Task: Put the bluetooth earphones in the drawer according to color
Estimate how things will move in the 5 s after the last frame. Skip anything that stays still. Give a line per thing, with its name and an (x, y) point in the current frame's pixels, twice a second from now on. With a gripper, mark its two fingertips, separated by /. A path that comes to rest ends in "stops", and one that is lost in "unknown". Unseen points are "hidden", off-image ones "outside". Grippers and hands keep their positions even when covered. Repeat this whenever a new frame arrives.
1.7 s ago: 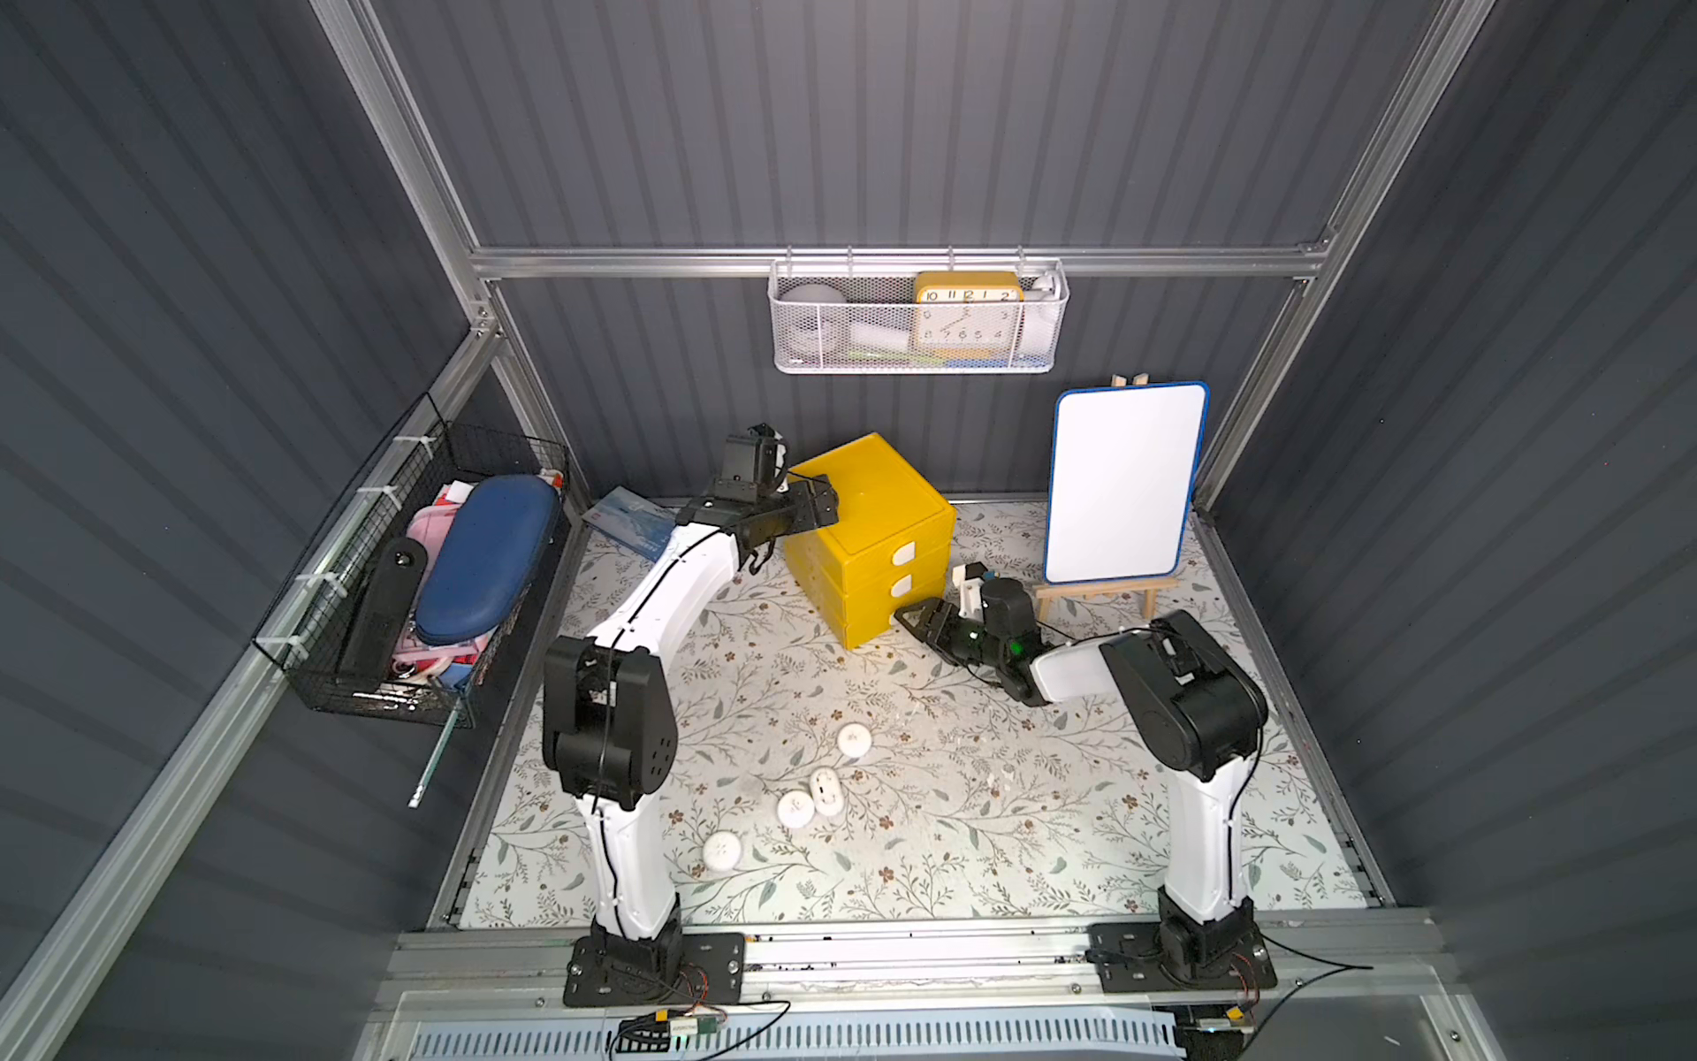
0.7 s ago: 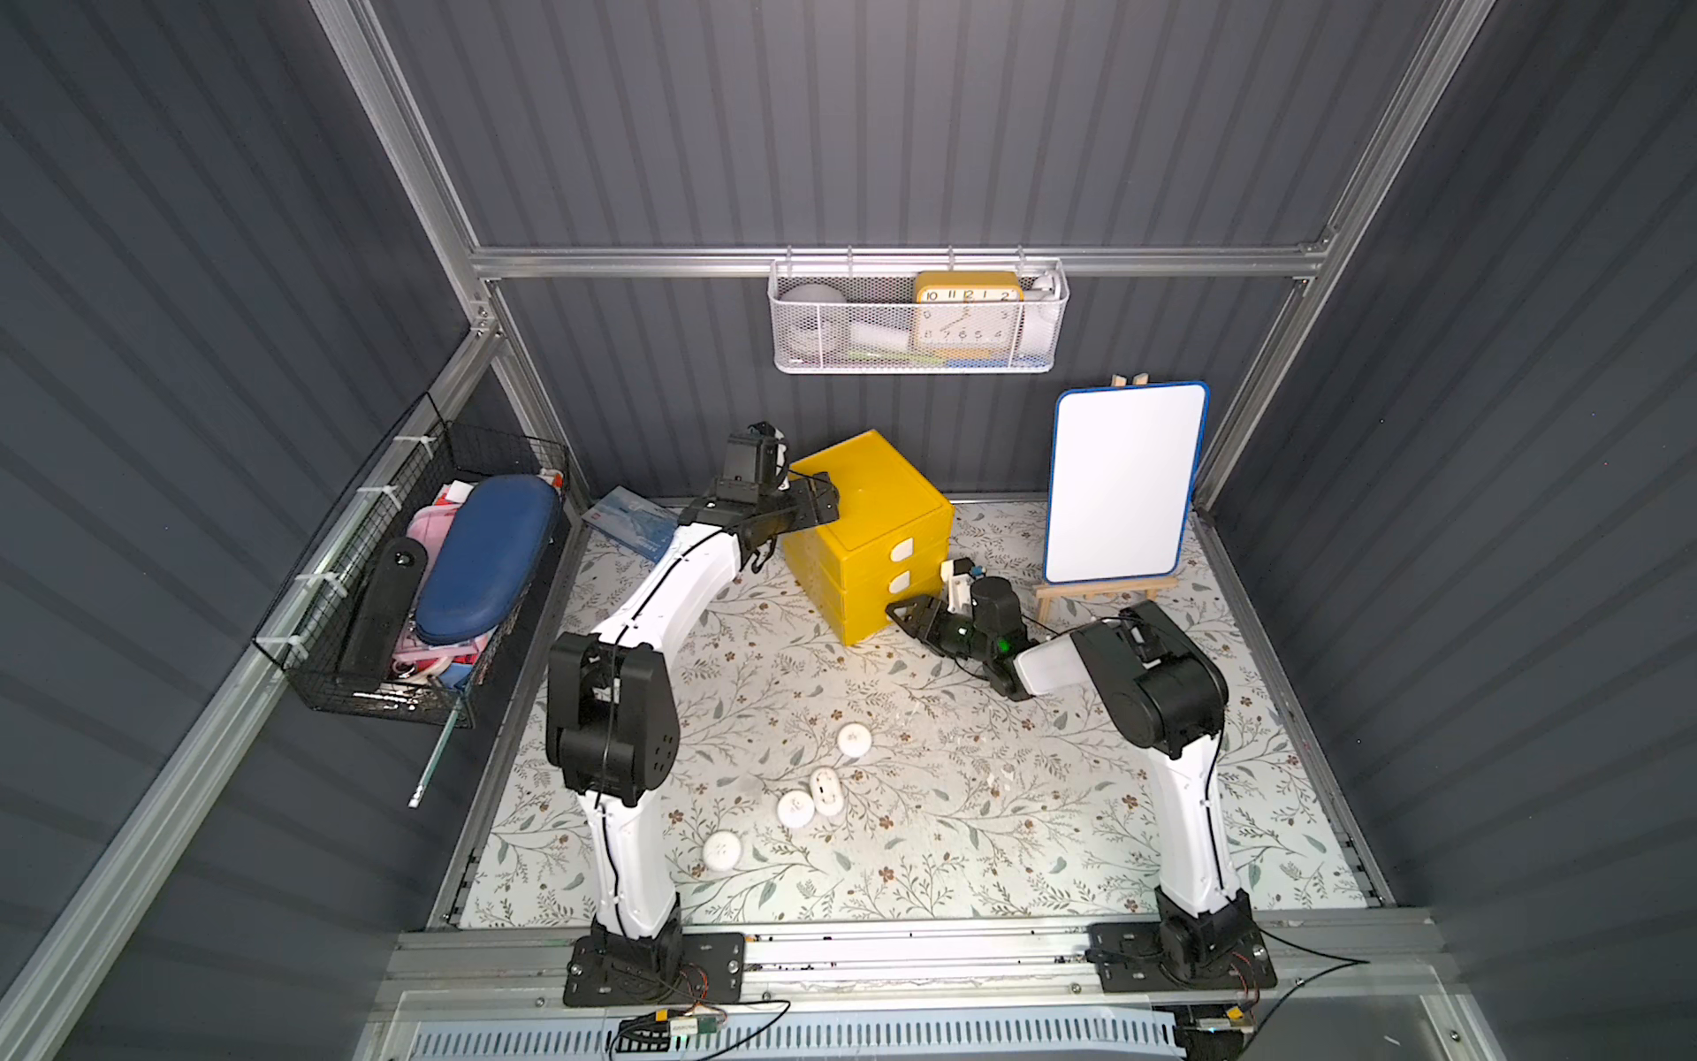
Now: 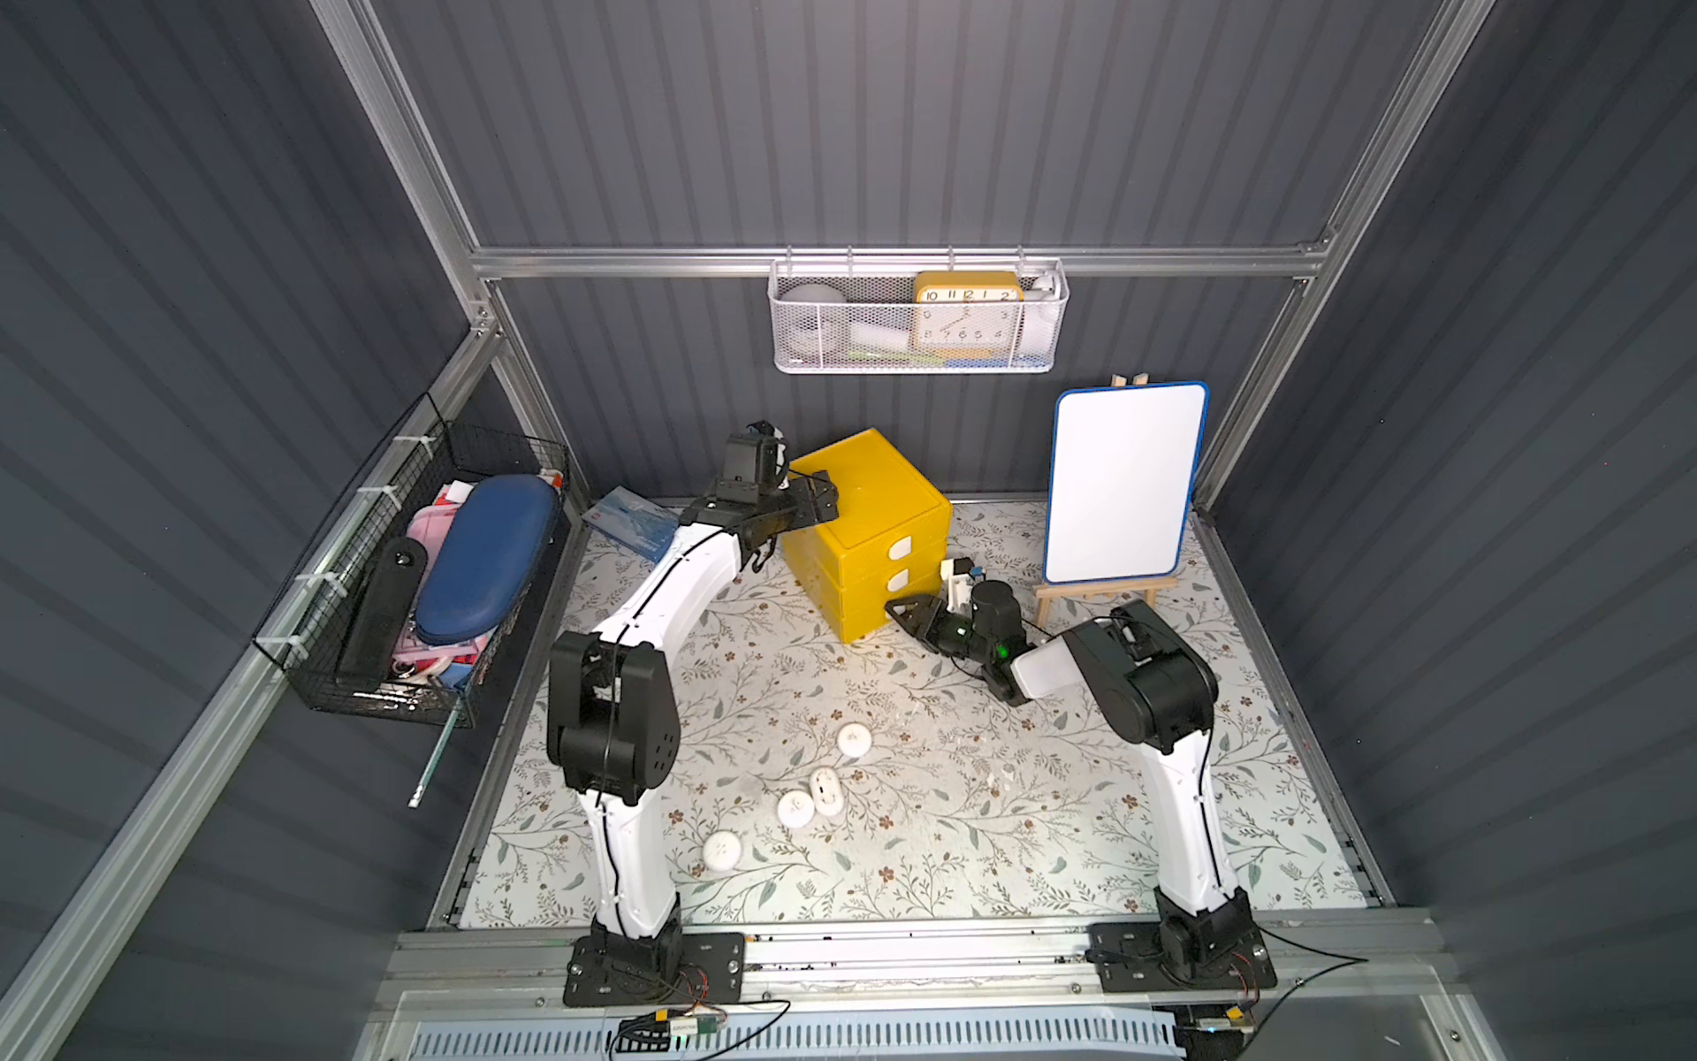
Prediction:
yellow drawer: (870, 589) (888, 609) (907, 629) (912, 634) (912, 635) (915, 640) stops
robot's left gripper: (781, 508)/(835, 497) (781, 509)/(836, 497) (781, 509)/(836, 497) (779, 510)/(834, 498) (765, 543)/(822, 530) (743, 626)/(802, 611) (740, 654)/(799, 637) (730, 677)/(788, 657) (715, 739)/(771, 710) stops
robot's right gripper: (886, 606)/(897, 614) (897, 615)/(908, 622) (925, 659)/(937, 665) (941, 692)/(954, 698) (923, 658)/(946, 663) (906, 638)/(928, 639) (922, 656)/(948, 654) (861, 702)/(898, 682) (837, 742)/(876, 717) (838, 758)/(874, 733) (840, 754)/(866, 736)

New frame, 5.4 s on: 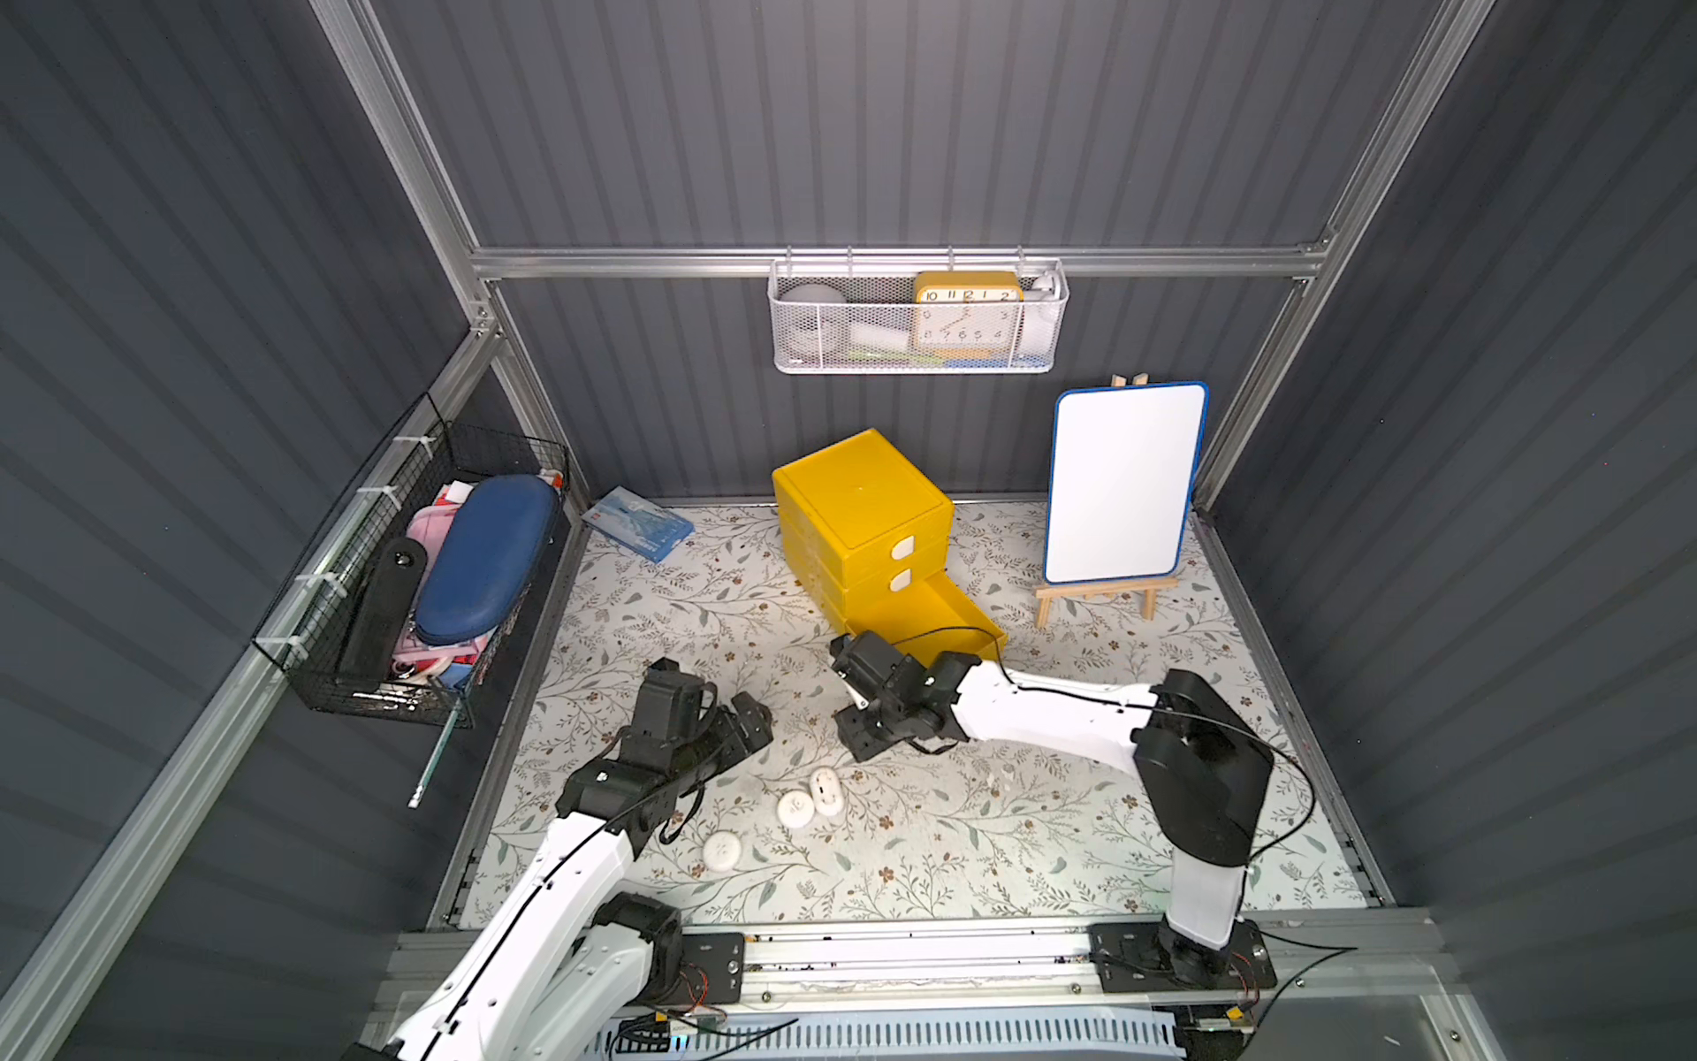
robot's left gripper: (708, 747)/(763, 713) (706, 747)/(761, 712) (707, 764)/(760, 723) (702, 826)/(750, 777) (701, 846)/(753, 793) (714, 869)/(769, 817) (729, 866)/(760, 835) (749, 794)/(779, 769) (833, 653)/(866, 638) (888, 637)/(929, 628) (859, 654)/(922, 643)
robot's right gripper: (843, 736)/(871, 719) (919, 643)/(949, 637) (938, 628)/(981, 624) (948, 633)/(993, 628) (953, 645)/(997, 639) (957, 654)/(999, 646) (955, 659)/(997, 651) (955, 660)/(997, 651) (960, 657)/(1003, 649) (966, 660)/(1010, 652) (974, 671)/(1019, 661)

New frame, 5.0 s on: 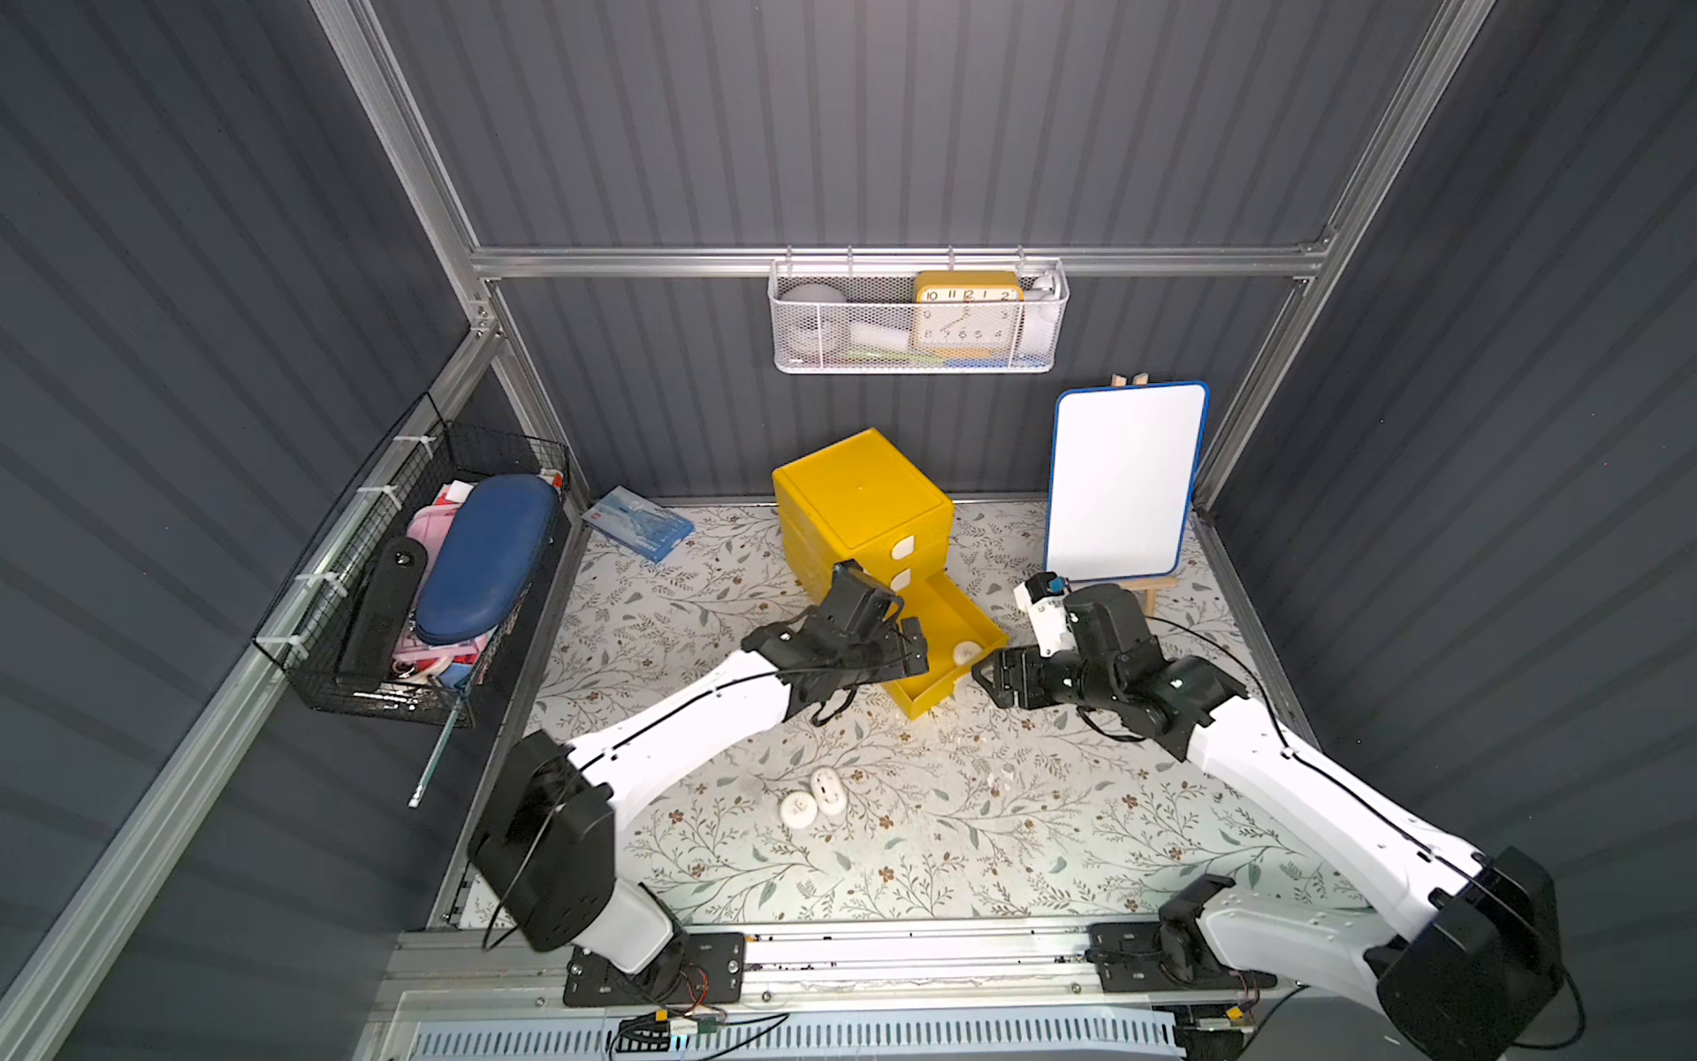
oval white earphone case: (827, 790) (827, 790) (827, 790) hidden hidden hidden hidden hidden hidden (949, 623) (949, 623)
robot's left gripper: (859, 654)/(922, 643) (787, 705)/(850, 690) (739, 743)/(797, 715) (725, 736)/(780, 704) (712, 742)/(768, 708) (711, 743)/(768, 709) (715, 744)/(771, 710) (724, 740)/(780, 707) (730, 746)/(786, 715) (738, 756)/(795, 727) (763, 790)/(825, 772)
robot's right gripper: (974, 671)/(1019, 661) (928, 730)/(968, 708) (864, 786)/(902, 753) (827, 803)/(862, 770) (824, 801)/(852, 777) (828, 794)/(853, 772) (845, 749)/(868, 733) (912, 643)/(937, 635) (940, 607)/(964, 605) (929, 593)/(968, 591) (948, 628)/(1002, 622)

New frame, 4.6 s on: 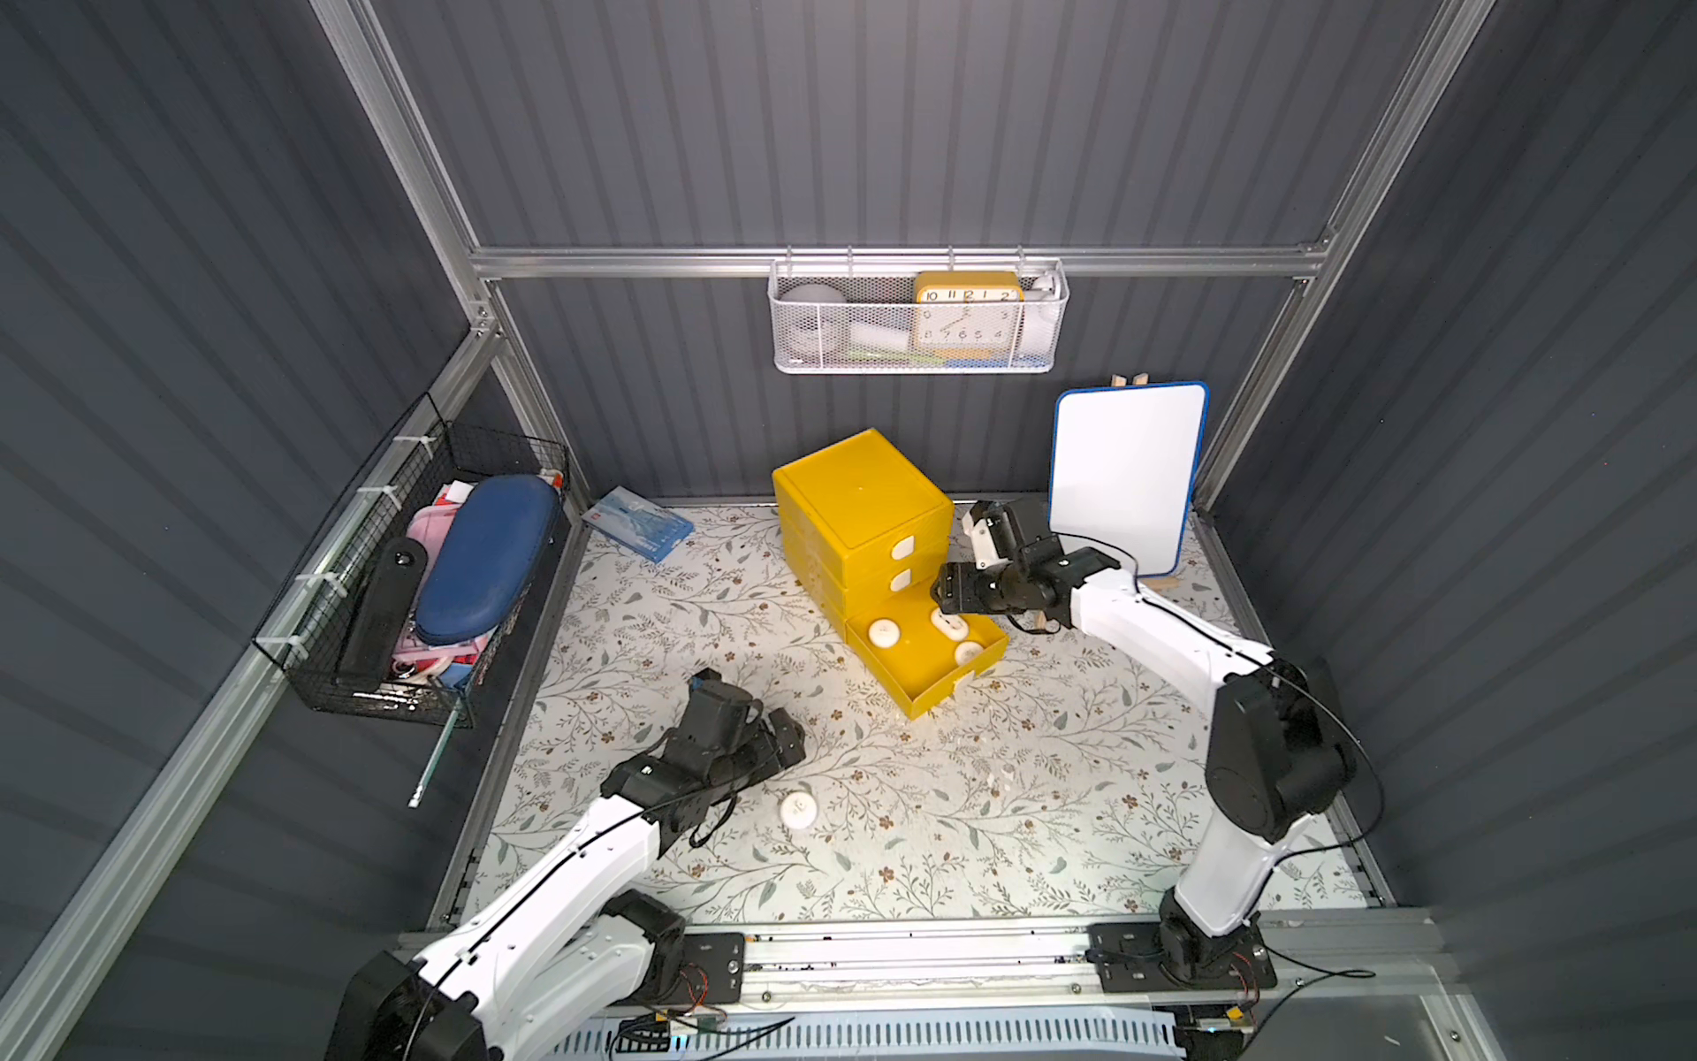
round white earphone case: (796, 809) hidden hidden hidden hidden hidden hidden hidden (912, 623) stops
robot's left gripper: (740, 759)/(797, 731) (768, 799)/(831, 784) (786, 807)/(836, 799) (808, 811)/(843, 806) (860, 736)/(895, 733) (892, 636)/(924, 636) (896, 612)/(941, 616) (884, 564)/(953, 564) (824, 491)/(891, 485) (784, 500)/(845, 490) (789, 505)/(847, 494)
robot's right gripper: (931, 592)/(972, 590) (956, 639)/(1011, 633) (991, 660)/(1048, 652) (996, 667)/(1053, 659) (1004, 687)/(1061, 681) (1011, 705)/(1068, 702) (1005, 720)/(1060, 719) (1007, 730)/(1061, 730) (1017, 716)/(1073, 724) (1015, 702)/(1042, 706) (975, 673)/(991, 677)

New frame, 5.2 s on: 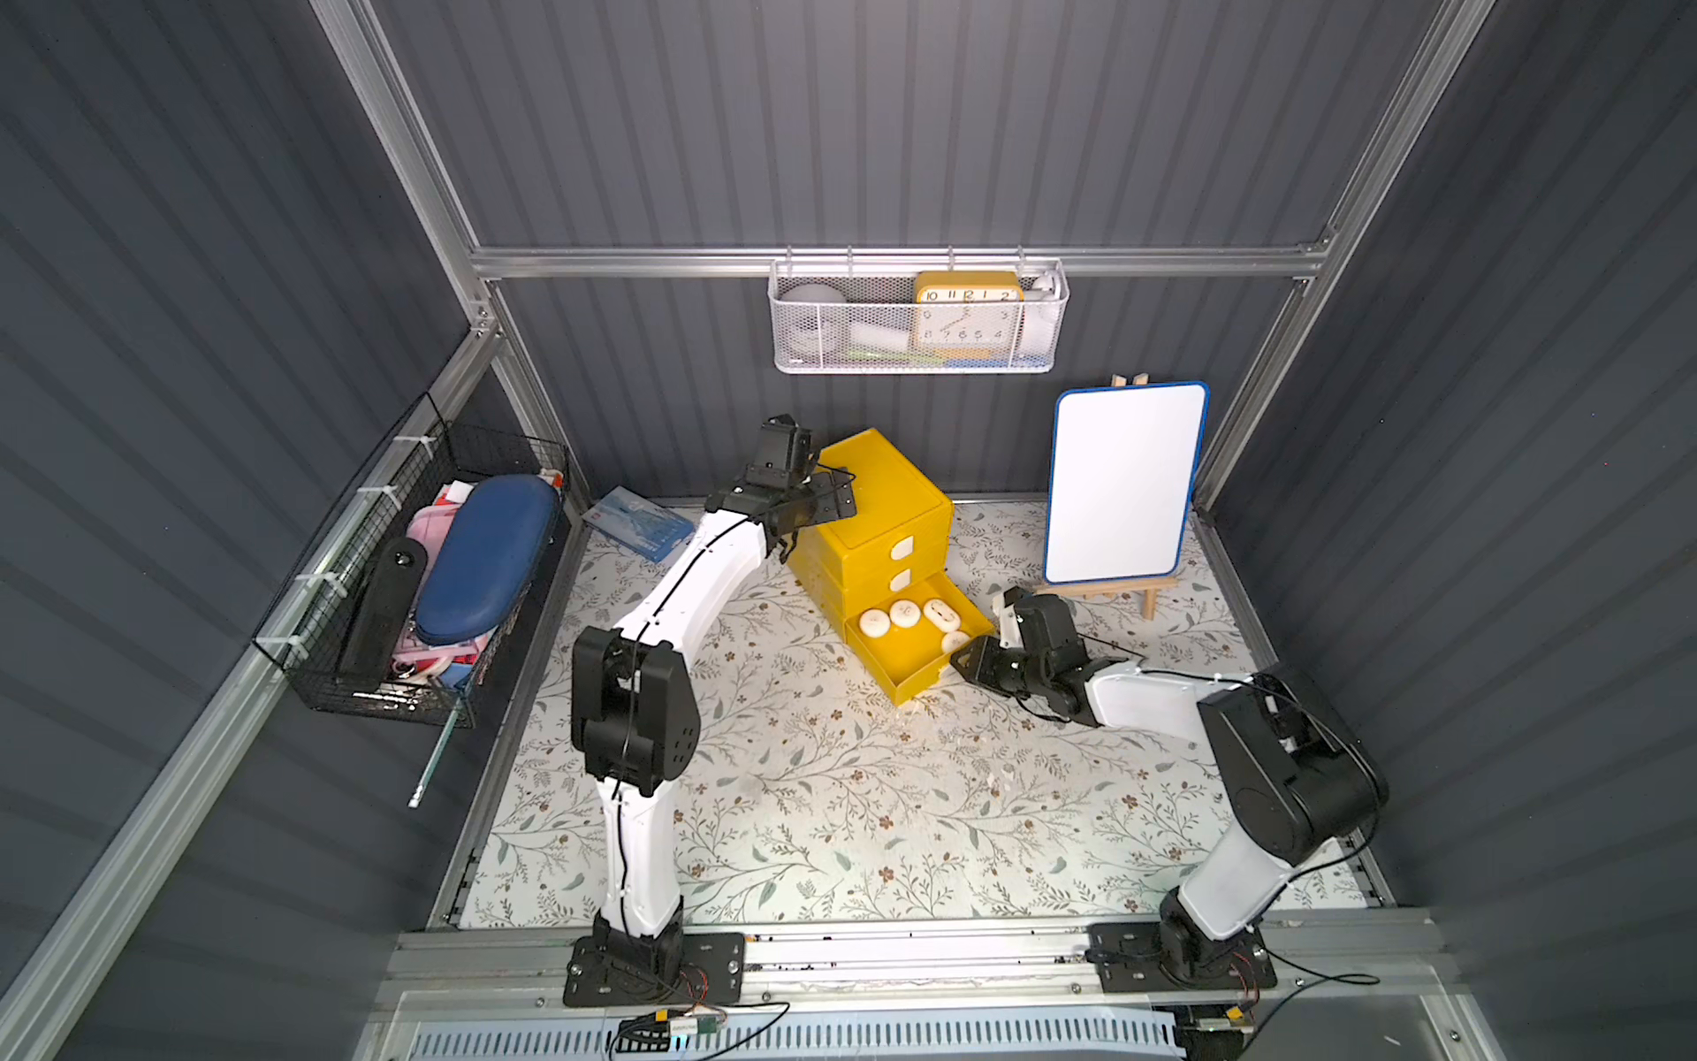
yellow drawer cabinet: (864, 533) (864, 533) (864, 533) (864, 533) (864, 533) (864, 533) (862, 542) (881, 582) (894, 609) stops
yellow drawer: (915, 637) (885, 607) (876, 598) (871, 593) (870, 592) (870, 592) (868, 602) (882, 643) (892, 670) stops
robot's left gripper: (789, 505)/(846, 494) (790, 505)/(847, 495) (791, 507)/(846, 495) (795, 514)/(850, 503) (779, 507)/(839, 494) (770, 513)/(822, 494) (792, 524)/(835, 509) (814, 576)/(856, 568) (813, 630)/(864, 624) (735, 592)/(793, 590) (745, 657)/(805, 649)
robot's right gripper: (953, 660)/(967, 664) (917, 614)/(924, 619) (911, 602)/(916, 606) (909, 604)/(912, 607) (937, 560)/(959, 570) (934, 485)/(967, 494) (905, 517)/(933, 520) (921, 589)/(949, 590) (956, 666)/(989, 662) (1023, 665)/(1077, 649) (1070, 672)/(1139, 666)

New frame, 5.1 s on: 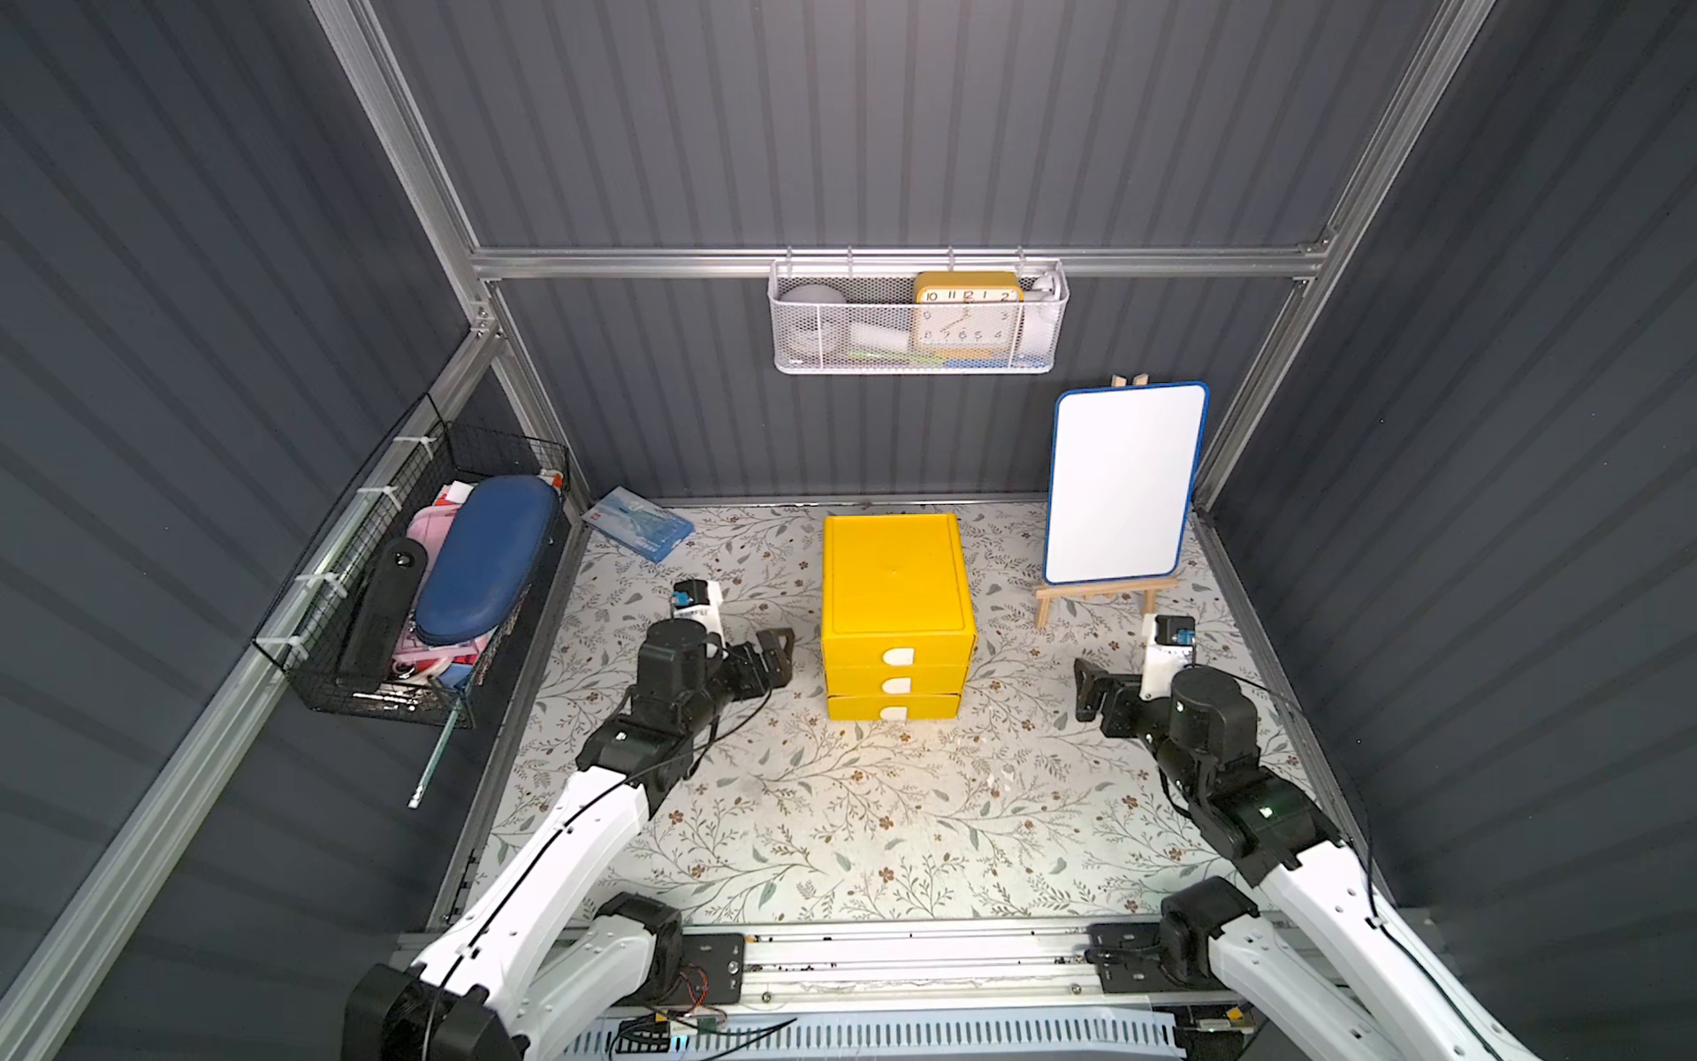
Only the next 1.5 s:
robot's left gripper: (728, 646)/(788, 635) (655, 642)/(717, 629) (656, 633)/(717, 627) (665, 624)/(726, 625)
robot's right gripper: (1078, 662)/(1147, 661) (1142, 659)/(1205, 683) (1131, 650)/(1193, 671) (1097, 627)/(1158, 636)

